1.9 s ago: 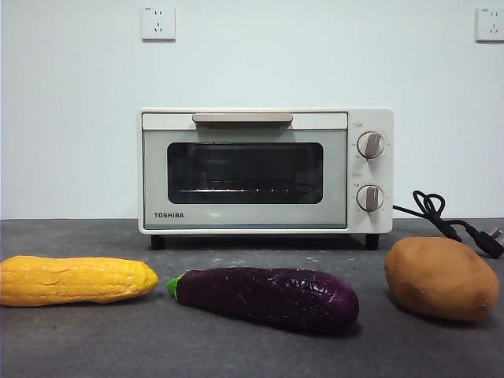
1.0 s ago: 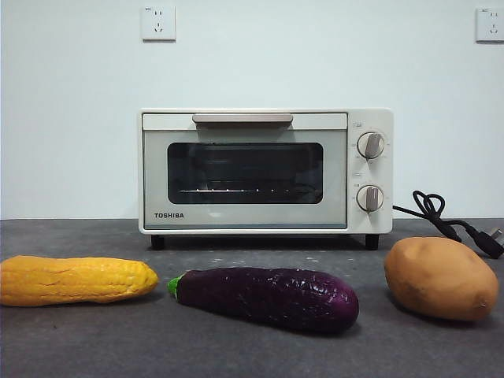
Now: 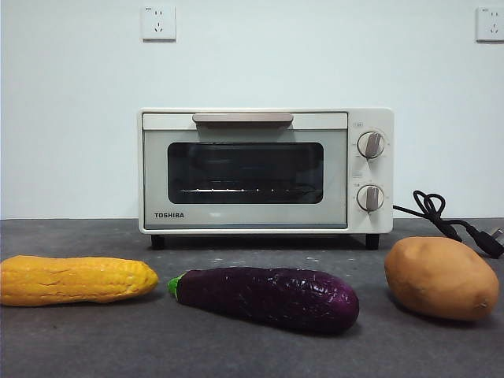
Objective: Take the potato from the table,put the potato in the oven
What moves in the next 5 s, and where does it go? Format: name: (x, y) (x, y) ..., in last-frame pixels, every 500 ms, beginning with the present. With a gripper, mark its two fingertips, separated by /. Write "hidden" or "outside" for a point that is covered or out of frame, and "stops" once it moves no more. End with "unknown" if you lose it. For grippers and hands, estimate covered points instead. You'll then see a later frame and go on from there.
brown potato: (441, 279) (441, 279) (441, 279) (441, 279) (441, 279) (441, 279) (441, 279) (441, 279) (441, 279) (441, 279) (354, 181)
oven door with glass window: (245, 170) (245, 170) (245, 170) (245, 170) (245, 170) (245, 172) (243, 230) (243, 239) stops
left gripper: outside (170, 27)/(173, 22) (203, 60)/(206, 56) (230, 102)/(234, 97) (238, 115)/(242, 111) (252, 124)/(256, 120) (254, 159)/(260, 155) outside outside outside outside
right gripper: outside outside outside outside outside outside outside (451, 40)/(502, 47) (405, 191)/(493, 210) (396, 271)/(477, 267) (320, 168)/(386, 183)

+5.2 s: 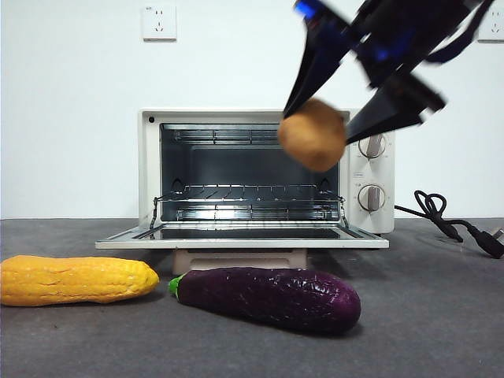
brown potato: (312, 135) (264, 166) (283, 170) (271, 174) (269, 175) (269, 175) (269, 175) (269, 175) (270, 173) (269, 166) (267, 167)
oven door with glass window: (243, 239) (243, 239) (243, 239) (243, 239) (243, 239) (243, 239) (243, 239) (243, 239) (243, 231) (245, 187) (245, 170)
left gripper: outside outside outside outside outside outside (97, 163)/(101, 159) (108, 254)/(112, 250) (128, 256)/(130, 252) (151, 203)/(154, 198) (156, 129)/(158, 124)
right gripper: (284, 117)/(343, 143) (241, 155)/(286, 175) (265, 157)/(312, 178) (262, 148)/(320, 178) (283, 116)/(349, 143) (313, 79)/(389, 103) outside outside outside outside outside

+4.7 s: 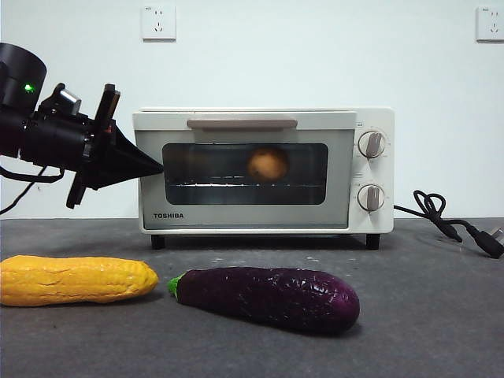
left gripper: (161, 172)/(164, 167) (150, 91)/(153, 86) (80, 10)/(84, 5) outside outside outside outside outside outside outside outside

